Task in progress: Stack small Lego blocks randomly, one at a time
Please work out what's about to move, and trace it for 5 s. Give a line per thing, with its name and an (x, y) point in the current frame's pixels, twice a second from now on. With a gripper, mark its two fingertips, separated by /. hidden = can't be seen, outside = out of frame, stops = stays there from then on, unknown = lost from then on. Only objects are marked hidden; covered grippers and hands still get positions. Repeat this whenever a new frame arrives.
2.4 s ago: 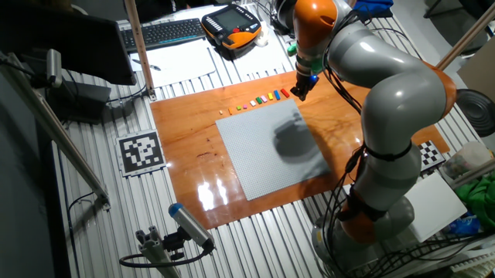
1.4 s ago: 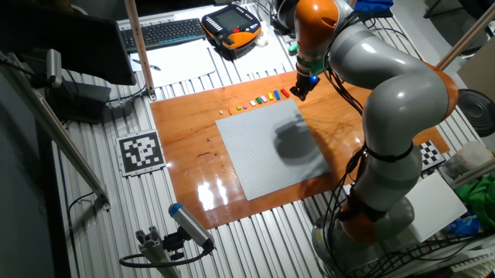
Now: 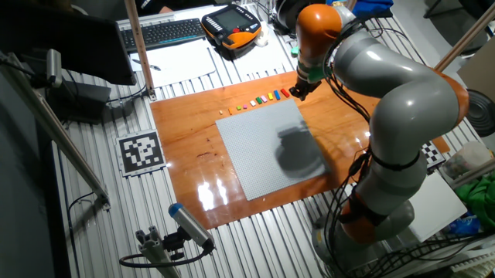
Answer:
gripper: (301, 99)/(301, 99) (301, 99)/(301, 99) (300, 99)/(300, 99) (303, 91)/(307, 89) (296, 88)/(302, 86) (292, 81)/(292, 81) (290, 80)/(292, 79) (281, 84)/(289, 79) (280, 88)/(288, 83) (280, 92)/(288, 88) (282, 93)/(287, 90)

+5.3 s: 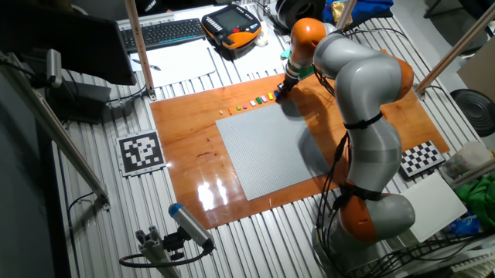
red Lego brick: (285, 93) (284, 93) (289, 93) (291, 98) (288, 105) (286, 108) stops
gripper: (282, 94)/(287, 91) (283, 94)/(285, 92) (285, 93)/(288, 91) (288, 97)/(291, 96) (285, 104)/(288, 103) (284, 108)/(287, 108) stops

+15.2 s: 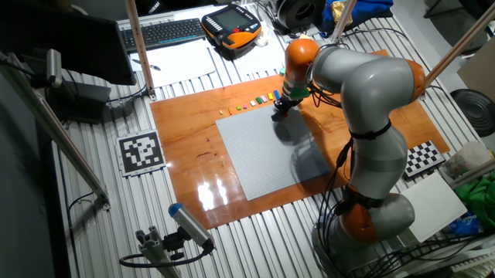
gripper: (283, 114)/(286, 113) (283, 113)/(286, 113) (283, 113)/(285, 113) (283, 113)/(286, 113) (280, 114)/(289, 112) (281, 111)/(288, 109) (283, 111)/(284, 111) (283, 112)/(283, 112) (284, 111)/(284, 111) (283, 111)/(283, 111) (281, 102)/(282, 102)

